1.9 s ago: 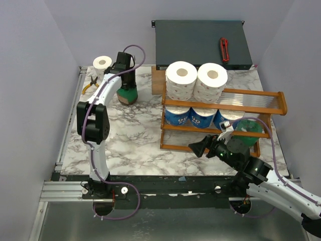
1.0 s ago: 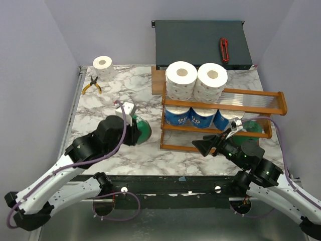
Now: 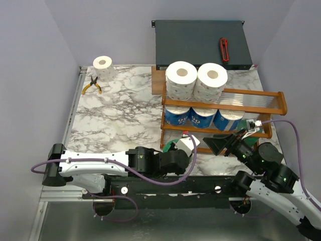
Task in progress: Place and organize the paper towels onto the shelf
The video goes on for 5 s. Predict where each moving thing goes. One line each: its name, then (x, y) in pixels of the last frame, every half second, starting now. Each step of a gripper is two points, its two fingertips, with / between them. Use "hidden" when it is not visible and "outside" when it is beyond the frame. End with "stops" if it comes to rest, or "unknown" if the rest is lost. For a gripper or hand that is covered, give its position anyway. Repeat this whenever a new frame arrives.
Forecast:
green wrapped roll: (174, 151) (190, 149) (199, 144) (203, 143) (205, 142) (205, 141) stops
robot's left gripper: (182, 158)/(185, 160) (192, 154)/(194, 156) (199, 147)/(202, 149) (203, 146)/(205, 148) (204, 144)/(206, 146) (208, 141)/(210, 143) (207, 137)/(215, 145) (201, 136)/(212, 149) (180, 149)/(190, 161) (191, 144)/(201, 155) (197, 140)/(206, 150)
robot's right gripper: (204, 137)/(213, 135) (209, 135)/(219, 134) (211, 135)/(221, 134) (213, 136)/(224, 136) (219, 135)/(228, 136) stops

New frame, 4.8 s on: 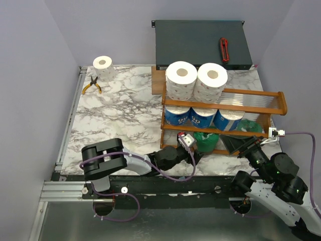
green wrapped roll: (206, 140) (210, 140) (213, 139) (217, 139) (221, 137) (222, 137) (222, 136) (223, 135) stops
robot's left gripper: (195, 141)/(205, 152) (198, 139)/(207, 148) (203, 140)/(212, 149) (209, 140)/(217, 149) (206, 140)/(215, 149) (207, 146)/(208, 147) (219, 149)/(219, 149) (221, 147)/(221, 147) (222, 146)/(222, 146) (221, 146)/(221, 146) (212, 148)/(212, 148)

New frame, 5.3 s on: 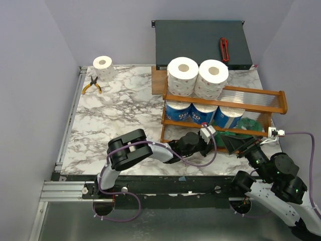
robot's left gripper: (216, 145)/(216, 145) (222, 142)/(222, 142) (210, 146)/(211, 146) (183, 137)/(189, 141) (136, 112)/(153, 111) (102, 102)/(113, 89) (104, 92)/(114, 79) (99, 83)/(107, 70) (96, 74)/(99, 60) (96, 74)/(98, 62) (98, 75)/(100, 63)
robot's right gripper: (221, 134)/(229, 134) (221, 134)/(229, 134) (221, 134)/(229, 134) (221, 134)/(229, 134) (220, 134)/(228, 134) (220, 135)/(228, 135) (219, 135)/(227, 134) (216, 134)/(225, 134) (212, 135)/(222, 134) (205, 133)/(217, 131) (205, 131)/(216, 129)

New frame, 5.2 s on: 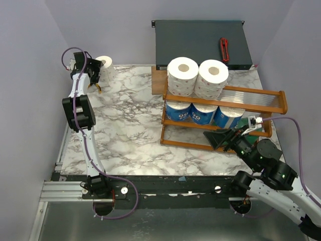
white dotted paper roll: (104, 69) (106, 69) (108, 72) (114, 82) (124, 107) (129, 117) (129, 118) (128, 118) (128, 118) (128, 118) (130, 122)
robot's left gripper: (99, 76)/(101, 65) (100, 72)/(101, 65) (102, 72)/(102, 66) (106, 82)/(106, 76) (117, 106)/(118, 101) (120, 118)/(122, 114) (110, 123)/(121, 113) (111, 123)/(122, 113) (115, 122)/(127, 113) (115, 122)/(125, 115) (118, 121)/(122, 118)
robot's right gripper: (205, 131)/(216, 129) (204, 131)/(216, 129) (204, 130)/(216, 128) (206, 131)/(217, 129) (207, 134)/(217, 131) (205, 136)/(214, 132) (204, 136)/(214, 133) (202, 136)/(212, 133) (204, 137)/(213, 133) (204, 137)/(213, 133) (194, 138)/(205, 135)

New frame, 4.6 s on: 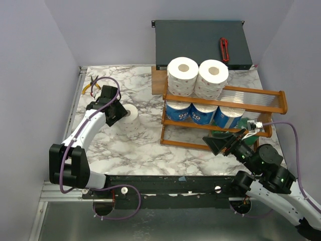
white dotted paper roll: (128, 118) (130, 123) (135, 135) (141, 150) (145, 150) stops
robot's left gripper: (116, 122)/(124, 115) (118, 123)/(123, 120) (122, 136)/(127, 134) (131, 149)/(136, 148) (133, 148)/(142, 146) (128, 151)/(144, 146) (127, 150)/(144, 145) (129, 148)/(145, 144) (125, 148)/(141, 144) (117, 150)/(132, 143) (117, 152)/(131, 144)
robot's right gripper: (204, 137)/(213, 133) (192, 139)/(204, 136) (182, 146)/(192, 140) (182, 144)/(195, 140) (184, 145)/(194, 141) (167, 151)/(181, 144) (174, 145)/(189, 141) (159, 155)/(176, 148) (152, 155)/(168, 148) (148, 150)/(164, 144) (145, 144)/(160, 140)

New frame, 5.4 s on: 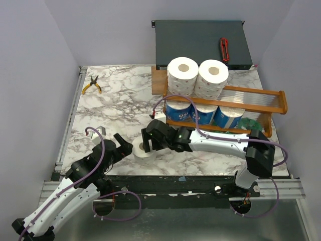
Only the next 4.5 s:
white dotted paper roll: (145, 150) (145, 150) (146, 151) (150, 149) (162, 125) (176, 98) (224, 76) (258, 72) (264, 75) (248, 82)
robot's left gripper: (117, 153)/(131, 145) (118, 152)/(132, 144) (119, 152)/(133, 144) (121, 150)/(134, 142) (118, 148)/(132, 140) (119, 147)/(133, 140) (122, 145)/(136, 138) (125, 145)/(139, 138) (129, 145)/(144, 139) (132, 146)/(146, 141)
robot's right gripper: (144, 147)/(158, 143) (145, 147)/(155, 144) (149, 147)/(154, 145) (151, 145)/(155, 143) (155, 129)/(160, 127) (185, 92)/(191, 91) (236, 75)/(242, 77) (272, 74)/(277, 77) (273, 77)/(280, 81) (263, 82)/(269, 85)

